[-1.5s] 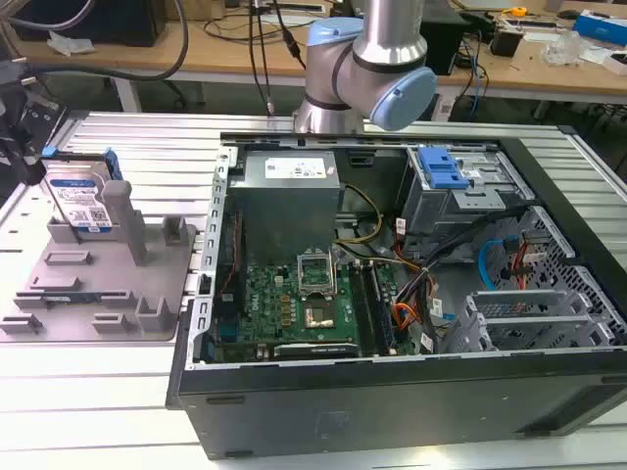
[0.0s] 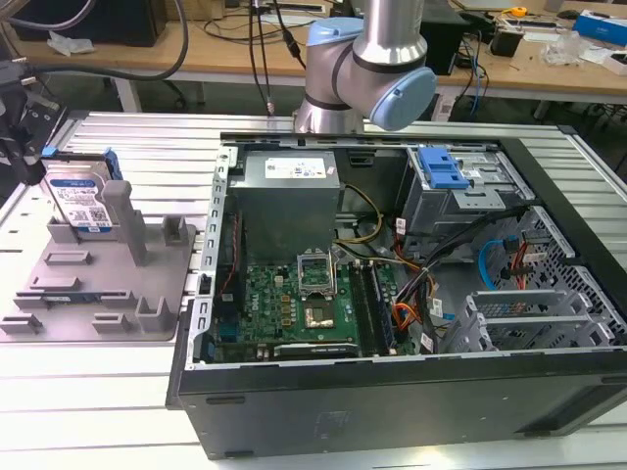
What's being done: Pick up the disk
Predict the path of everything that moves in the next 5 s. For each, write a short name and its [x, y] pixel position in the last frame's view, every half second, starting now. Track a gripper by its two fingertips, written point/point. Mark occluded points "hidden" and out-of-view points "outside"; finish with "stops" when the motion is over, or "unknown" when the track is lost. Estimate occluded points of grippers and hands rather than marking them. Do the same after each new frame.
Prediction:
black robot gripper: [31, 184]/[42, 173] [33, 184]/[38, 176] [34, 183]/[34, 179] [35, 183]/[30, 183] [38, 182]/[25, 186] [44, 179]/[20, 189] [50, 176]/[15, 192] [52, 175]/[14, 194] [52, 174]/[16, 195] [50, 174]/[17, 196] [47, 173]/[19, 197]

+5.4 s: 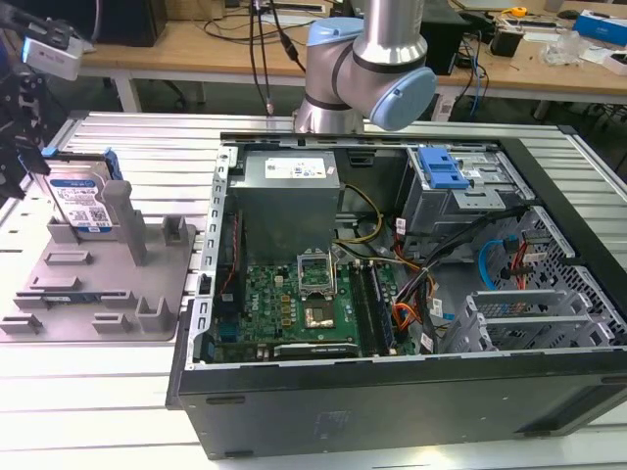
black robot gripper: [44, 173]/[20, 198] [41, 174]/[21, 199] [40, 175]/[21, 200] [49, 164]/[31, 187] [61, 149]/[44, 169] [67, 138]/[52, 158] [64, 134]/[49, 153] [54, 134]/[38, 152] [54, 136]/[39, 154] [55, 138]/[39, 156] [56, 141]/[41, 159]

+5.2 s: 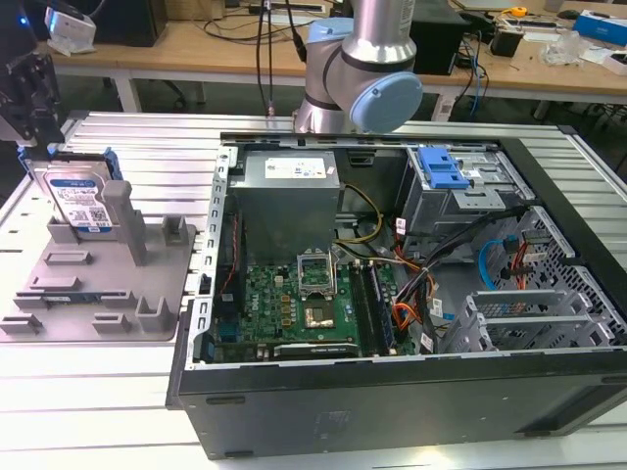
black robot gripper: [57, 142]/[41, 161] [57, 145]/[42, 164] [58, 148]/[44, 168] [59, 151]/[45, 171] [60, 154]/[46, 174] [61, 158]/[48, 177] [63, 161]/[50, 180] [63, 162]/[51, 182] [63, 165]/[51, 184] [63, 168]/[52, 185] [62, 170]/[52, 185]

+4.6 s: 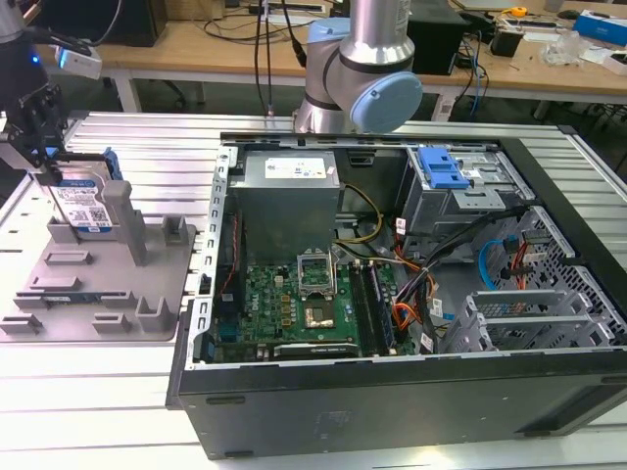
hard disk in blue caddy: [80, 194] [80, 194] [80, 193] [80, 193] [80, 193] [80, 192] [78, 190] [70, 172] [62, 155] [55, 138] [45, 113]
black robot gripper: [63, 168]/[52, 185] [62, 170]/[52, 185] [60, 172]/[52, 185] [59, 173]/[53, 184] [58, 175]/[53, 184] [57, 174]/[52, 183] [55, 171]/[50, 181] [43, 150]/[38, 159] [31, 130]/[27, 138] [20, 111]/[15, 119] [7, 83]/[4, 91]

